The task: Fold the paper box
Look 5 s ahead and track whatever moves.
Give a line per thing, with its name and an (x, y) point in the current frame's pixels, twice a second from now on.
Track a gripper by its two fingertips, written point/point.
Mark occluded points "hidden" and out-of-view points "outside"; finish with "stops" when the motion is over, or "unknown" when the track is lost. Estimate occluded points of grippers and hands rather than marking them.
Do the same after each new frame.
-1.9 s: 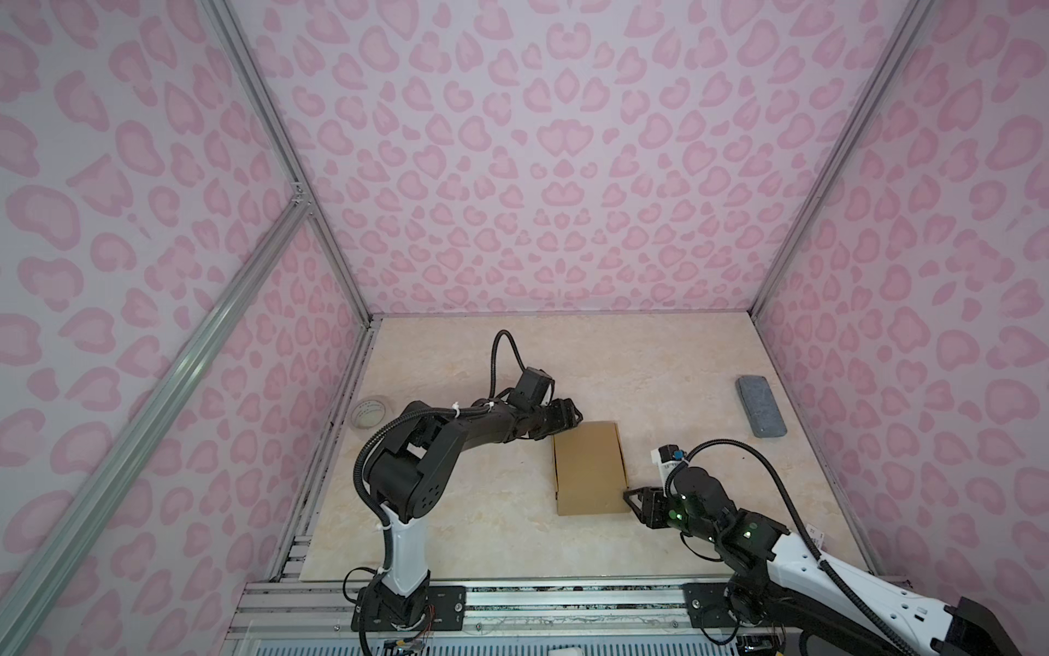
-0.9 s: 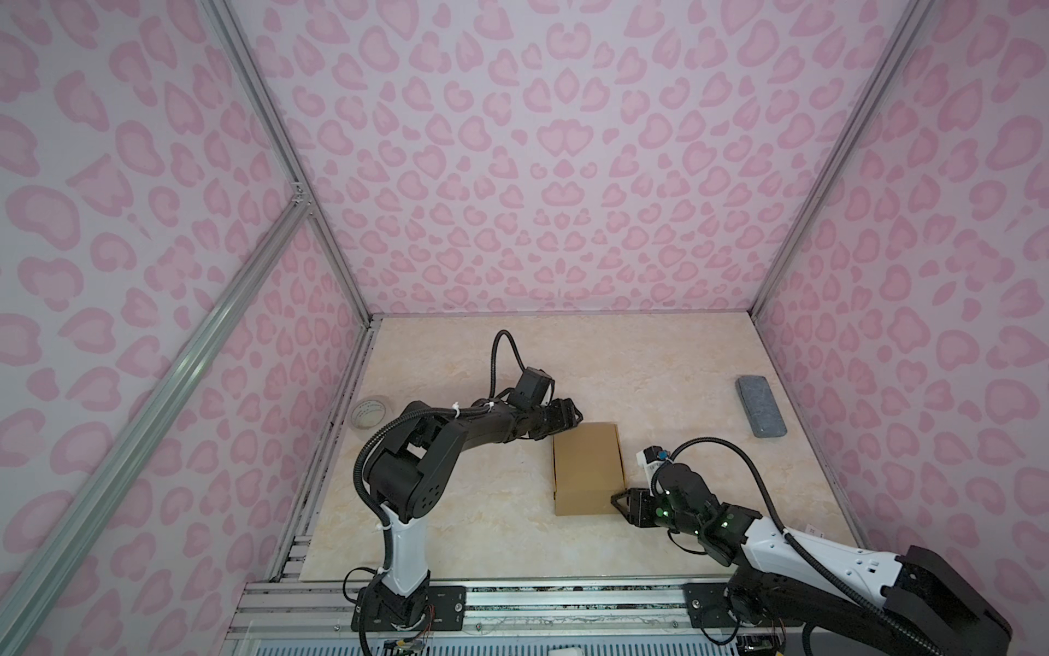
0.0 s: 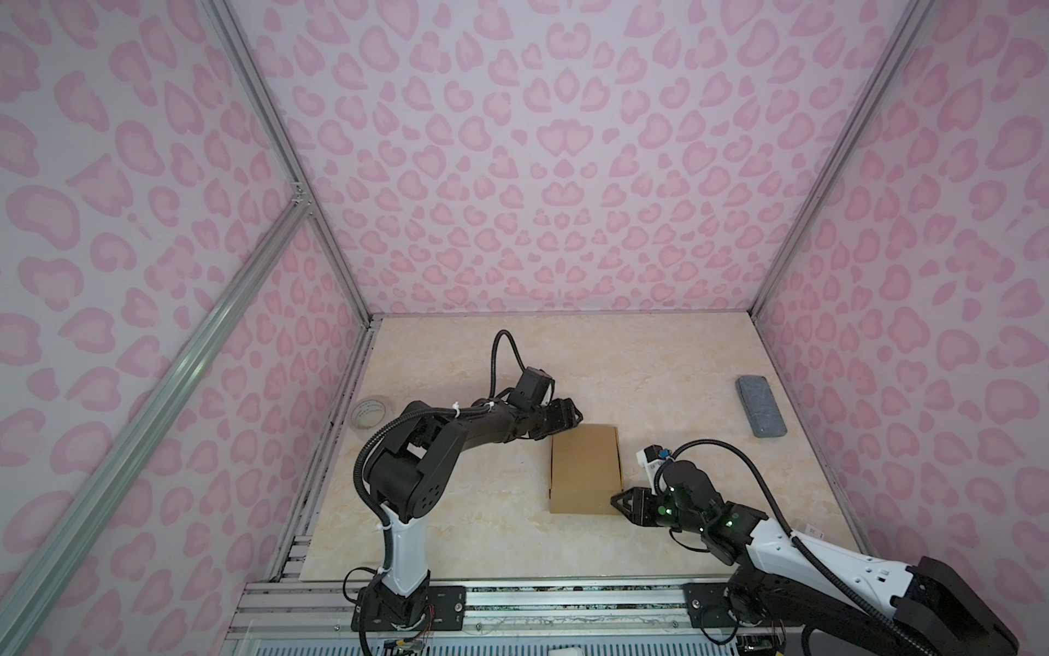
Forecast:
brown cardboard box: (585, 469) (584, 469) (586, 472) (590, 477) (595, 481) (600, 485) (604, 482) (605, 482) (603, 482) (599, 477) (596, 475)
robot's right gripper: (612, 500)/(620, 500) (611, 497)/(619, 501) (613, 491)/(620, 494) (623, 495)/(635, 500) (625, 519)/(640, 527) (625, 521)/(642, 529) (629, 507)/(643, 515) stops

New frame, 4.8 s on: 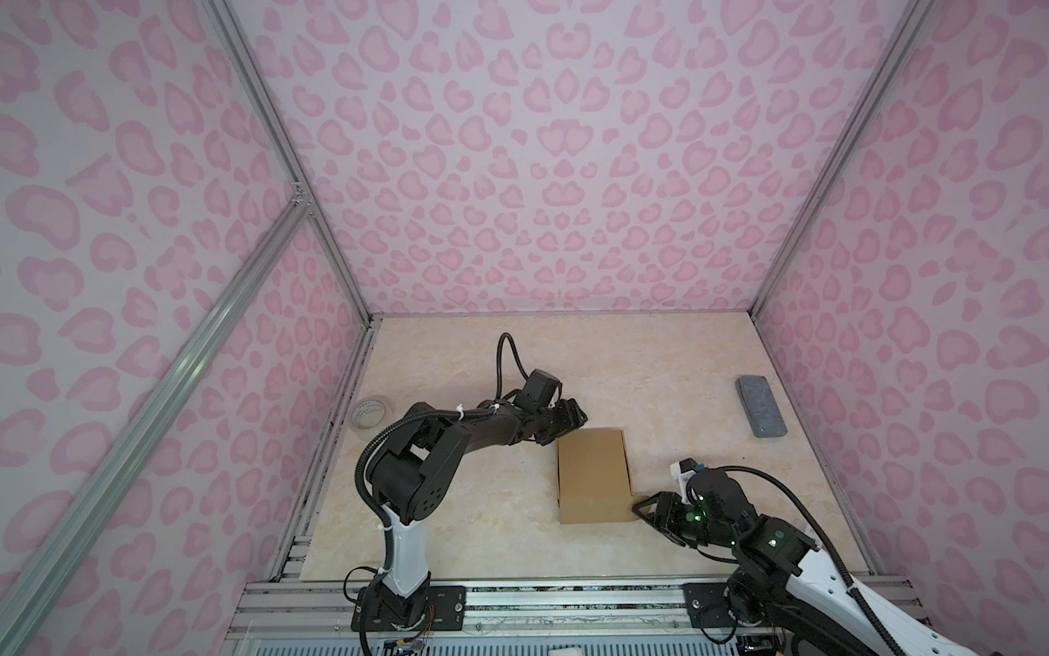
robot's right gripper: (633, 509)/(645, 517) (645, 514)/(661, 521) (639, 504)/(657, 509) (634, 492)/(652, 495) (640, 499)/(653, 513) (631, 501)/(640, 518) (624, 500)/(638, 518) (621, 496)/(631, 509) (623, 487)/(630, 496) (636, 494)/(641, 502) (632, 480)/(636, 486)

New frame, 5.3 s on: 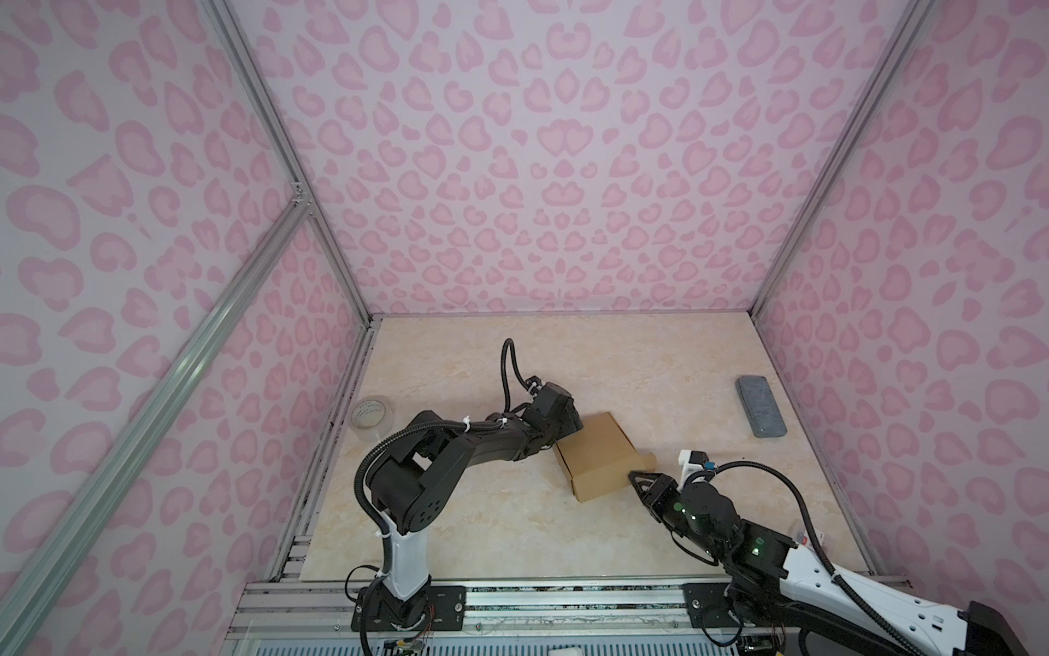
brown cardboard box: (600, 456) (600, 458) (601, 463) (601, 467) (601, 467) (601, 466) (601, 458) (611, 440) stops
robot's left gripper: (549, 432)/(574, 420) (544, 435)/(571, 424) (543, 428)/(570, 418) (537, 418)/(564, 409) (522, 416)/(551, 408) (522, 468)/(550, 458) (541, 450)/(567, 437) (534, 432)/(559, 418) (553, 437)/(577, 424) (571, 437)/(595, 427) (576, 448)/(601, 440)
robot's right gripper: (630, 475)/(635, 481) (627, 465)/(631, 471) (643, 480)/(652, 491) (651, 485)/(663, 494) (611, 458)/(624, 464) (583, 460)/(594, 465) (577, 447)/(587, 452) (597, 411)/(608, 417) (623, 442)/(640, 447) (637, 454)/(655, 460) (636, 457)/(653, 464)

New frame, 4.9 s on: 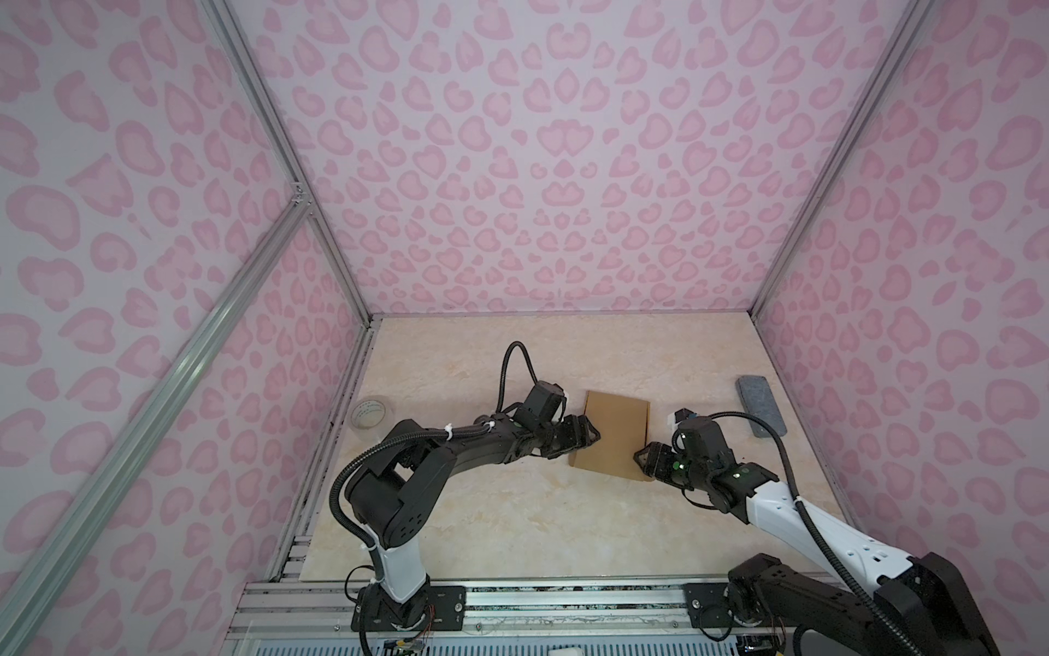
robot's left gripper: (575, 445)/(600, 437) (582, 459)/(606, 451) (577, 458)/(602, 450) (579, 457)/(606, 451) (583, 463)/(610, 456) (586, 463)/(612, 455) (586, 464)/(612, 456) (576, 470)/(603, 462) (581, 472)/(609, 463) stops

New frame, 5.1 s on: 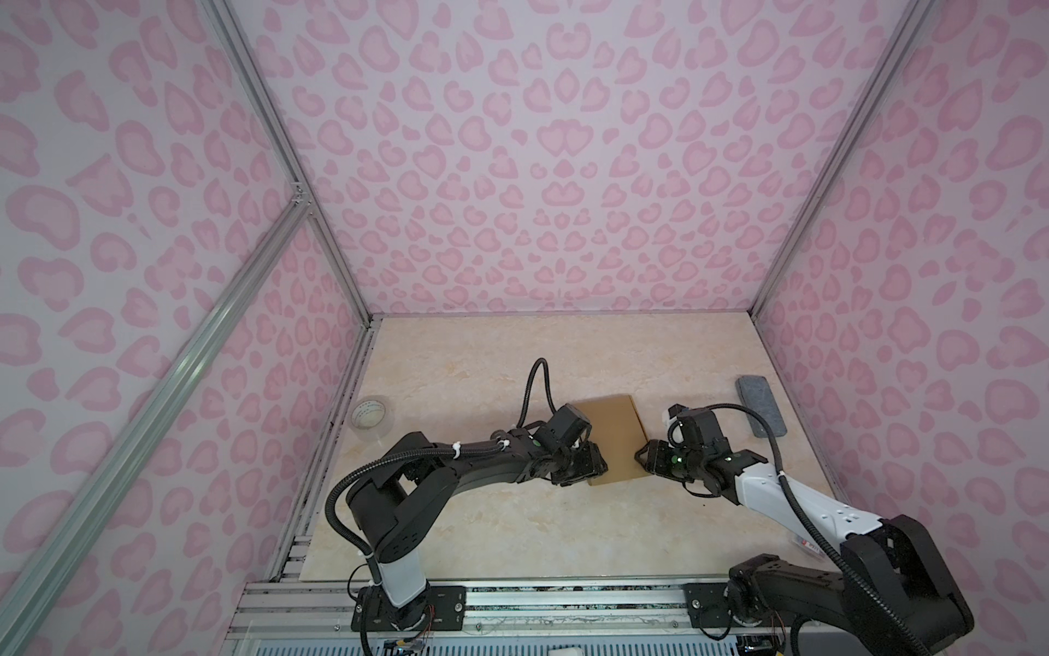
robot's left gripper: (587, 475)/(607, 468) (588, 471)/(607, 466) (582, 469)/(601, 465) (579, 469)/(599, 464) (575, 467)/(597, 462) (572, 461)/(594, 457) (559, 431)/(585, 428) (530, 397)/(565, 384) (556, 361)/(594, 359) (535, 328)/(575, 325) (562, 309)/(602, 313)
robot's right gripper: (635, 457)/(651, 461) (635, 457)/(651, 462) (636, 457)/(652, 461) (636, 458)/(652, 463) (636, 458)/(652, 463) (637, 452)/(654, 456) (637, 451)/(653, 455) (630, 454)/(646, 456) (619, 464)/(633, 465) stops

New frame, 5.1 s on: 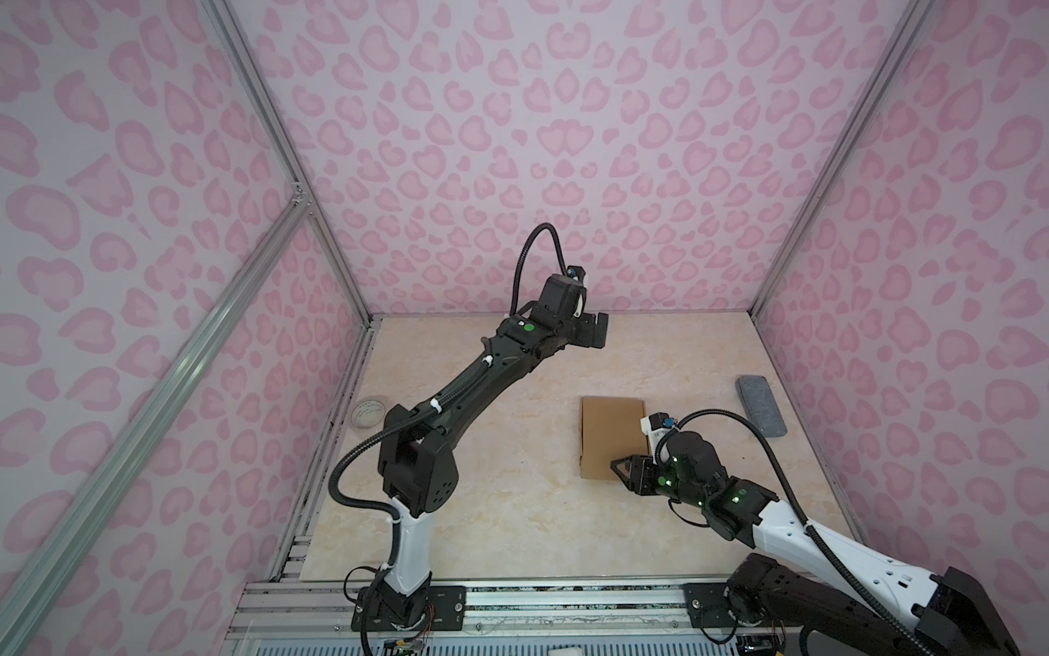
robot's left gripper: (566, 317)/(606, 324) (575, 352)/(611, 364) (583, 366)/(617, 381) (582, 375)/(615, 390) stops

